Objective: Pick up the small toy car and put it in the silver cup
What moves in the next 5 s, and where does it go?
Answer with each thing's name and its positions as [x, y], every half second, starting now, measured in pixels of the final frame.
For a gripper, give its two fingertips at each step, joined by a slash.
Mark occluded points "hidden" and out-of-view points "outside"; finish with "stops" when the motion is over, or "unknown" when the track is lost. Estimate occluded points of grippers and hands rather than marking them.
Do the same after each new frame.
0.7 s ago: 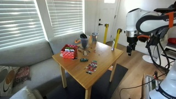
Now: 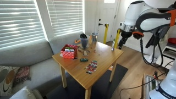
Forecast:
small green toy car: [84, 60] [84, 60] [84, 60] [84, 60] [84, 60] [84, 60] [84, 60] [84, 59] [83, 56] [84, 47] [87, 44]
gripper: [124, 44]/[120, 49] [107, 38]/[105, 43] [105, 38]/[103, 44] [100, 43]/[98, 49] [90, 51]/[89, 58] [84, 53]/[85, 59] [86, 56]/[86, 61] [85, 58]/[85, 61] [83, 56]/[83, 58] [86, 44]/[86, 46] [87, 43]/[87, 45]

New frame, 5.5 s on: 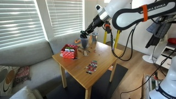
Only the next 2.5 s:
small green toy car: [84, 33] [91, 30] [98, 28] [97, 31] [96, 32] [95, 34]
gripper: [85, 32]/[85, 34] [91, 25]/[89, 26] [99, 28]/[97, 28] [98, 31]/[96, 31] [97, 32]/[95, 32] [97, 32]/[94, 33]

